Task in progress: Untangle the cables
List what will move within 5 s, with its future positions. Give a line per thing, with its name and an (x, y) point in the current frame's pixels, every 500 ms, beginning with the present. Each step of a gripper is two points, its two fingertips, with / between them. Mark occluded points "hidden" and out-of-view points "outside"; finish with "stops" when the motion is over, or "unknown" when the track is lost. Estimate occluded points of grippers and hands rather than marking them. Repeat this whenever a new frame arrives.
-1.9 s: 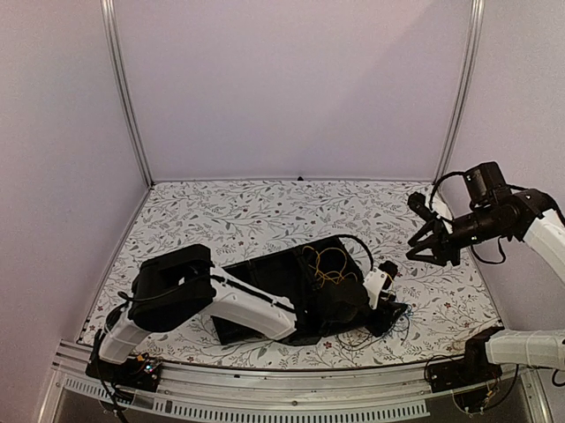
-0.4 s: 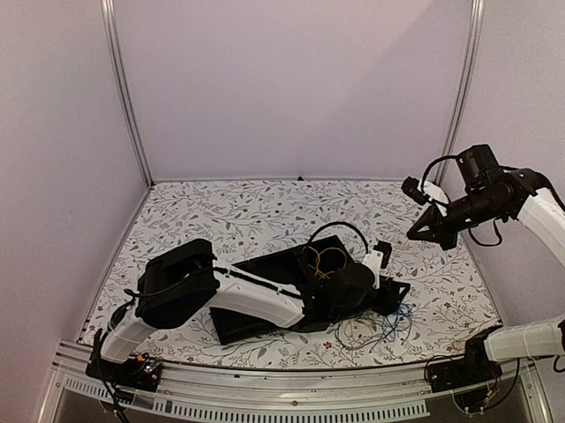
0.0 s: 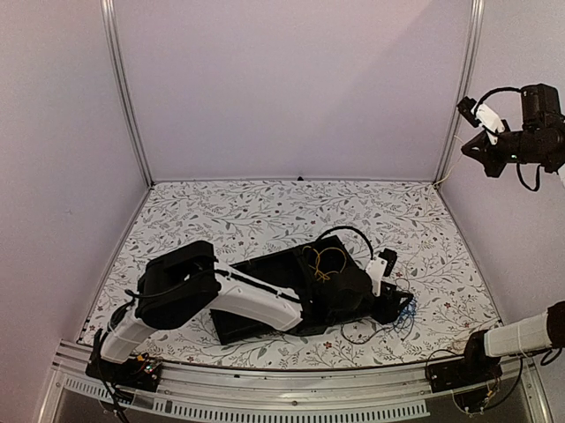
yellow cable: (424, 213) (453, 159) (434, 146) (376, 185) (349, 227) (336, 255) (329, 267) stops
robot's left gripper: (395, 289)/(411, 297) (400, 286)/(417, 301) (386, 263)/(407, 280) (311, 249)/(336, 260) (242, 247)/(269, 253) (210, 198)/(241, 202) (224, 201)/(251, 206) (223, 224)/(246, 227) (256, 269)/(270, 278) (288, 316)/(304, 327) (276, 301)/(295, 307)
robot's right gripper: (463, 149)/(463, 149) (488, 74)/(488, 74) (466, 79)/(466, 79) (406, 106)/(406, 106) (370, 157)/(370, 157) (350, 223)/(350, 223) (332, 258)/(332, 258) (325, 267)/(326, 264) (357, 267)/(360, 253) (358, 318)/(355, 302) (351, 325)/(345, 307)

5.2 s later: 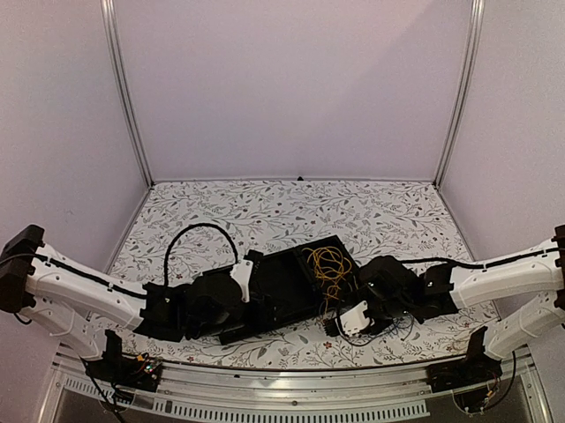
black cable: (360, 329) (358, 332) (338, 317) (343, 320) (346, 323) (339, 323) (321, 312) (281, 251) (196, 219) (220, 214) (214, 244)
black cable: (390, 320) (388, 323) (373, 320) (373, 320) (371, 322) (367, 327) (364, 323) (377, 306) (382, 297) stops
blue cable: (394, 315) (392, 318) (383, 318) (383, 317) (382, 319) (381, 321) hidden (411, 308) (415, 305) stops
blue cable: (403, 311) hidden (397, 315) (397, 315) (394, 316) (391, 318) hidden (421, 309) (426, 307) stops
robot's left gripper: (270, 299)/(290, 305) (267, 298)/(286, 305) (310, 306)/(326, 322) (321, 298)/(337, 312) (334, 286)/(341, 291) (326, 273)/(326, 273) (301, 257)/(301, 257) (276, 233)/(276, 233) (164, 112)/(164, 112) (176, 152)/(176, 152) (184, 178)/(185, 178)
robot's right gripper: (350, 322)/(344, 304) (342, 318)/(342, 318) (339, 288)/(339, 288) (352, 291)/(352, 291) (358, 298)/(358, 298) (366, 333)/(358, 308) (367, 339)/(360, 318) (371, 310)/(371, 309) (396, 287)/(396, 287) (400, 283)/(400, 280) (395, 277)/(397, 268)

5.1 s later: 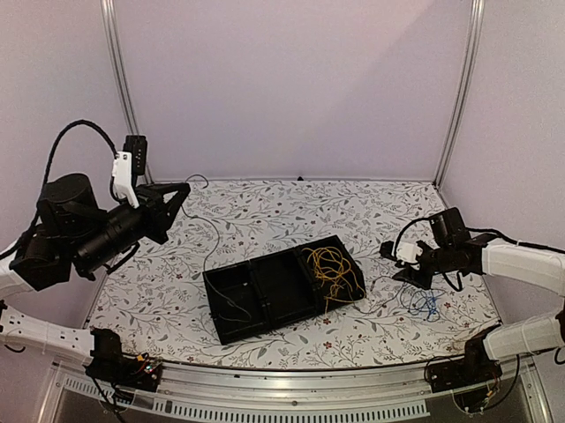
black cable: (213, 252) (219, 254) (238, 300) (242, 306) (239, 308) stops
black cable: (384, 295) (384, 295) (384, 295) (384, 295) (384, 295) (384, 295) (391, 278) (395, 270) (401, 236) (389, 236) (298, 246)
robot's left gripper: (190, 189)/(190, 189) (200, 204)/(201, 204) (226, 270)/(226, 270) (237, 289)/(237, 289) (227, 269)/(248, 275) (232, 256)/(252, 263) (293, 267)/(311, 280) (349, 253)/(364, 272) (397, 226)/(413, 244) (393, 253)/(393, 253) (316, 226)/(317, 226)
robot's right gripper: (395, 277)/(398, 265) (398, 261)/(403, 247) (397, 263)/(403, 249) (397, 263)/(403, 249) (396, 265)/(401, 251) (386, 289)/(389, 276) (389, 256)/(389, 256) (396, 219)/(396, 219) (411, 185)/(410, 185) (415, 191)/(416, 189) (396, 263)/(401, 245)

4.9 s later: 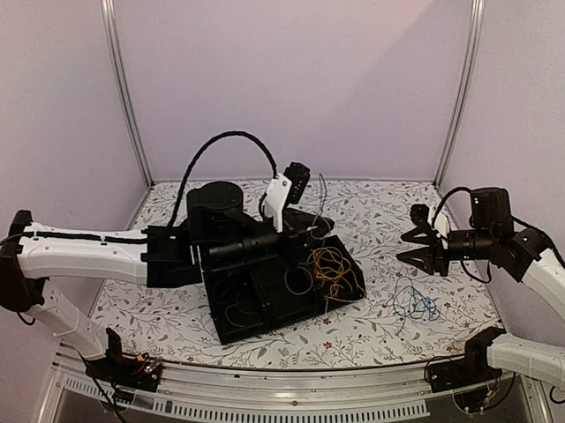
black cable: (309, 242) (228, 269) (229, 287) (229, 289) (240, 286) (235, 297) (232, 300) (231, 301) hidden hidden hidden
blue cable: (408, 303) (408, 303) (408, 303) (408, 303) (408, 303) (408, 303) (408, 303) (408, 303) (408, 303) (407, 302) (399, 255)
robot's left gripper: (332, 225)/(332, 225) (246, 248)/(246, 248) (241, 272)/(241, 272) (249, 259)/(249, 259) (251, 268)/(251, 268) (243, 286)/(244, 286) (241, 304)/(241, 304) (225, 269)/(241, 274) (291, 280)/(307, 292) (325, 274)/(345, 287) (369, 266)/(388, 278)
robot's right gripper: (398, 256)/(403, 238) (395, 256)/(401, 239) (395, 258)/(401, 241) (394, 259)/(400, 242) (394, 259)/(400, 242) (393, 261)/(399, 244) (393, 261)/(399, 244) (402, 276)/(408, 258) (402, 282)/(406, 265) (397, 274)/(397, 273) (411, 219)/(411, 219)

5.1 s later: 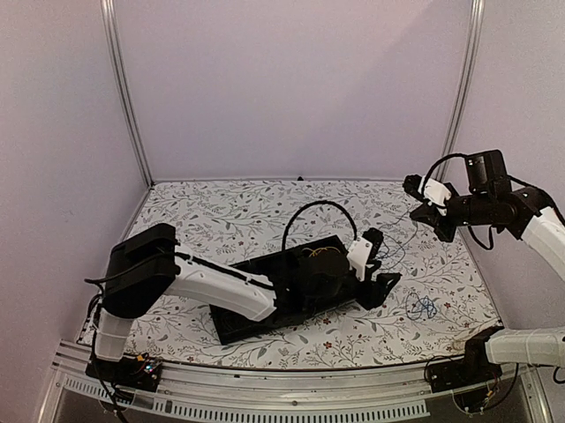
blue cable: (396, 244) (403, 239) (392, 243) (388, 237) (384, 234) (380, 224) (393, 250) (364, 234) (313, 241) (296, 256) (288, 279)
robot's left gripper: (379, 263)/(398, 275) (407, 255)/(421, 262) (388, 278)/(388, 278) (377, 262)/(378, 263) (372, 237)/(381, 238) (269, 196)/(282, 192) (242, 175)/(255, 173) (220, 157)/(240, 156) (179, 166)/(199, 165) (171, 161)/(189, 157) (169, 158)/(187, 154)
robot's right gripper: (412, 216)/(412, 216) (417, 206)/(417, 206) (416, 206)/(416, 206) (419, 203)/(419, 203) (416, 204)/(416, 204) (422, 196)/(422, 196) (415, 195)/(415, 195) (382, 166)/(382, 166) (327, 179)/(327, 179) (300, 208)/(300, 208) (300, 238)/(300, 238)

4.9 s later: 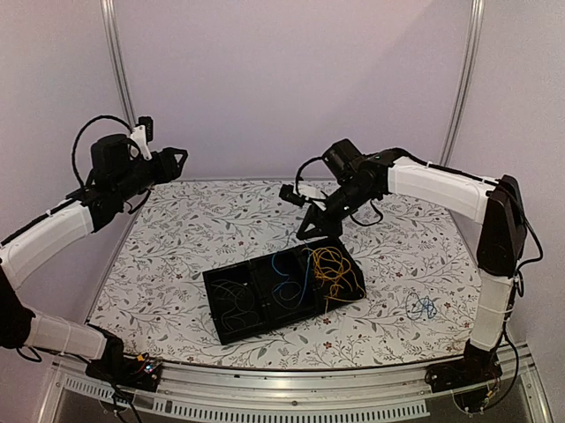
blue cable: (289, 278) (286, 286) (284, 292) stops
blue cable: (421, 307) (421, 307) (421, 307) (421, 307) (421, 307) (421, 307) (421, 307) (403, 260) (394, 240) (392, 230) (396, 210)
robot's left gripper: (169, 158)/(187, 154) (170, 159)/(186, 155) (171, 160)/(187, 156) (172, 160)/(189, 156) (178, 161)/(193, 157) (181, 163)/(196, 159) (193, 168)/(206, 166) (305, 213)/(323, 228) (369, 226)/(389, 242) (371, 219)/(389, 223) (345, 222)/(361, 223)
robot's right gripper: (299, 237)/(299, 237) (291, 252)/(291, 252) (285, 270)/(286, 263) (331, 248)/(334, 236) (413, 270)/(416, 262) (424, 297)/(428, 283) (425, 299)/(425, 299) (415, 238)/(415, 238) (408, 220)/(408, 220) (410, 219)/(410, 219) (440, 173)/(440, 173)

